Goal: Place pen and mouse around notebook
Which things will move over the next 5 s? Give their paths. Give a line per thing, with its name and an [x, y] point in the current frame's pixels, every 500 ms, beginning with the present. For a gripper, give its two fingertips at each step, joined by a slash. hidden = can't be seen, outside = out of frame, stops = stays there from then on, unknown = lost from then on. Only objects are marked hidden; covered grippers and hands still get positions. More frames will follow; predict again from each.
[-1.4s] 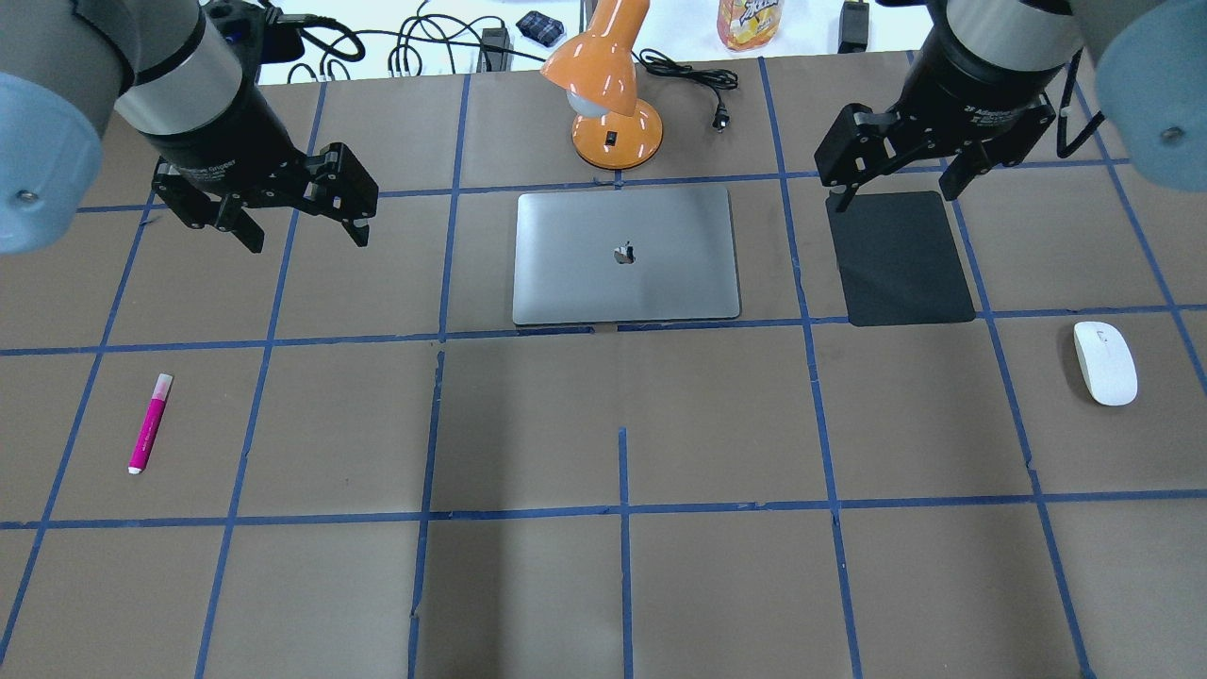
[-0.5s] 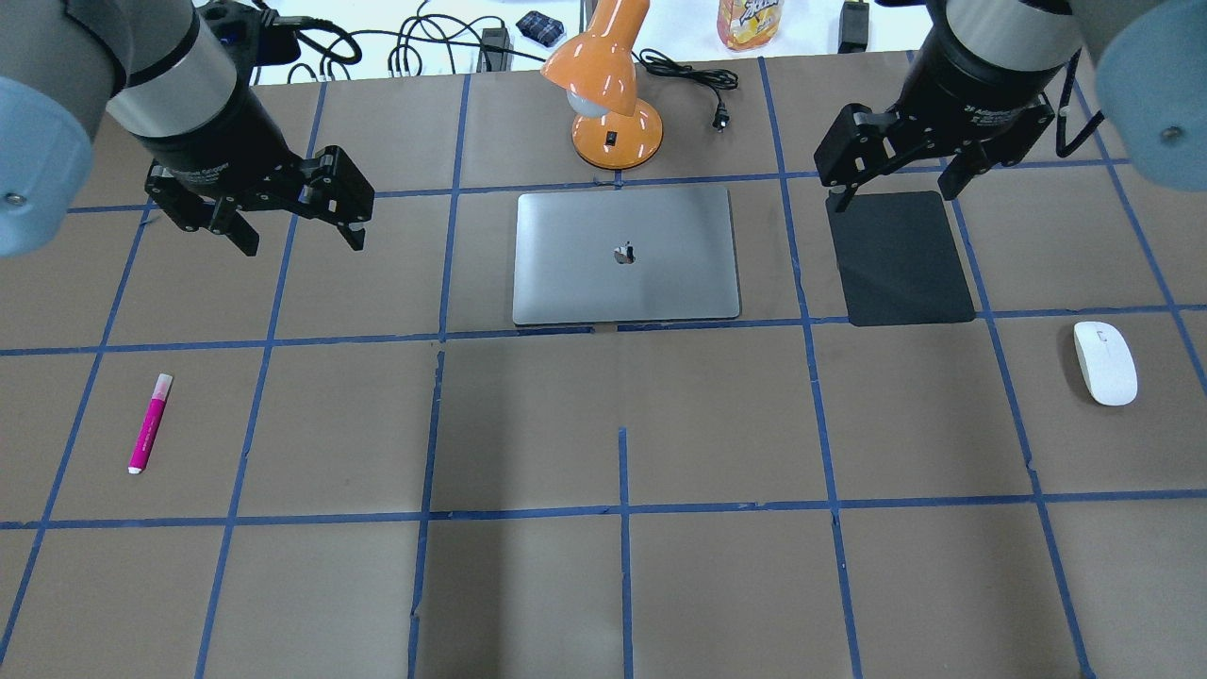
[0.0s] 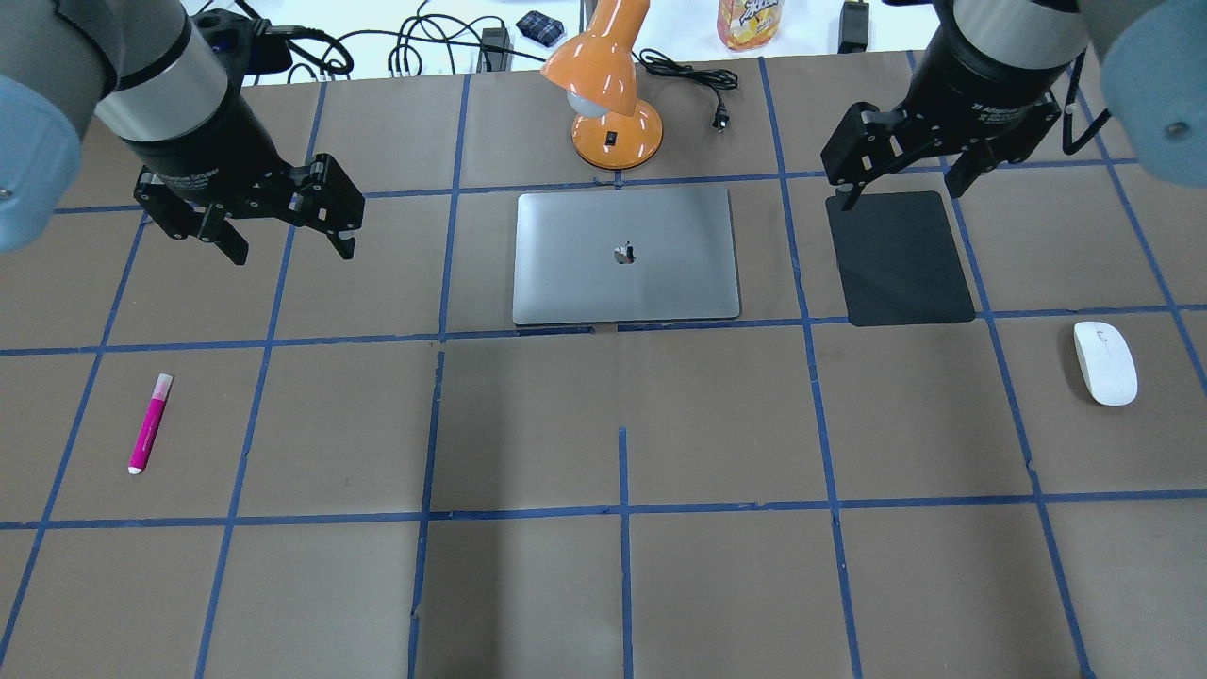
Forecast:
white computer mouse: [1105, 362] [1105, 362] [1105, 362] [1105, 362] [1105, 362] [1105, 362] [1105, 362] [1105, 361] [1108, 344] [1033, 294] [983, 273]
robot's left gripper: [249, 257]/[347, 251] [258, 256]/[354, 250] [250, 255]/[344, 247] [157, 252]/[247, 236] [66, 289]/[146, 276] [66, 341]/[137, 339] [93, 380]/[161, 380] [103, 398]/[164, 397] [117, 407]/[171, 406] [132, 412]/[176, 411] [152, 415]/[164, 415]
robot's right gripper: [848, 200]/[948, 189] [975, 186]/[1074, 170] [1110, 203]/outside [1141, 245]/outside [1100, 319]/[1176, 308] [1081, 352]/[1152, 343] [1071, 364]/[1139, 356] [1074, 364]/[1124, 361] [1079, 348]/[1126, 346] [1009, 293]/[1055, 290] [916, 249]/[960, 247]

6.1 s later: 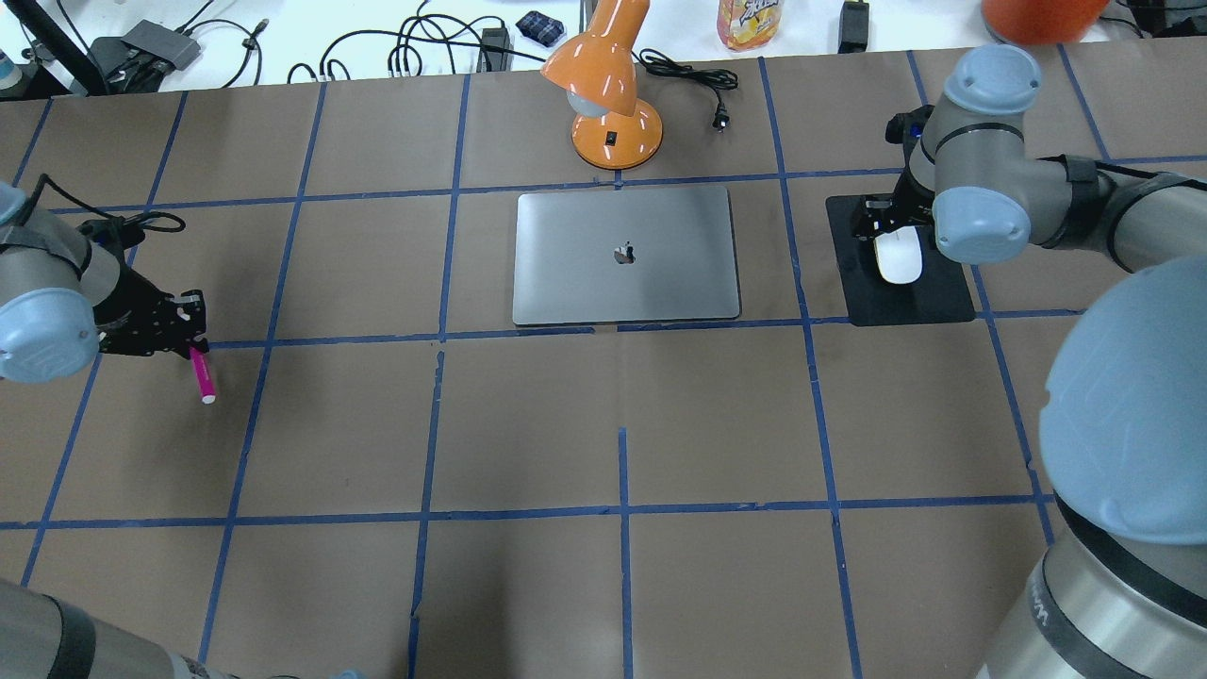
pink marker pen: [198, 360] [290, 325] [400, 311] [503, 324] [571, 355] [607, 378] [615, 385] stops
robot's left gripper: [195, 352]/[206, 347] [286, 316]/[295, 308] [394, 304]/[402, 295] [491, 325]/[498, 315] [559, 355]/[564, 344] [595, 383]/[599, 372] [601, 390]/[606, 374] [572, 382]/[605, 332] [482, 328]/[539, 287] [341, 264]/[419, 243] [241, 253]/[331, 242]
robot's right gripper: [869, 242]/[930, 241] [873, 226]/[943, 225] [845, 202]/[930, 194] [796, 143]/[898, 133] [792, 134]/[894, 122] [812, 156]/[914, 145] [825, 144]/[928, 138] [818, 150]/[921, 148] [818, 153]/[920, 150] [817, 158]/[920, 155] [815, 165]/[917, 162]

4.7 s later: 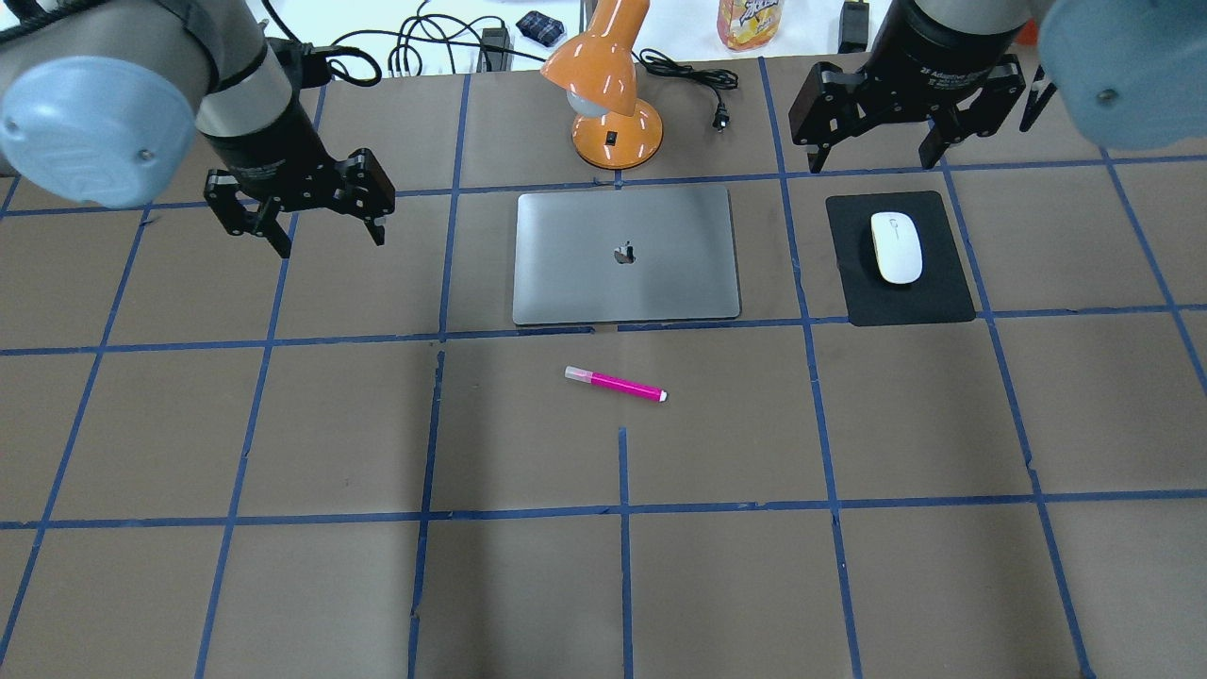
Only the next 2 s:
robot's left gripper: [290, 252]/[376, 239] [222, 261]/[314, 249] [230, 286]/[326, 277] [254, 291]/[351, 288] [254, 293]/[352, 290]

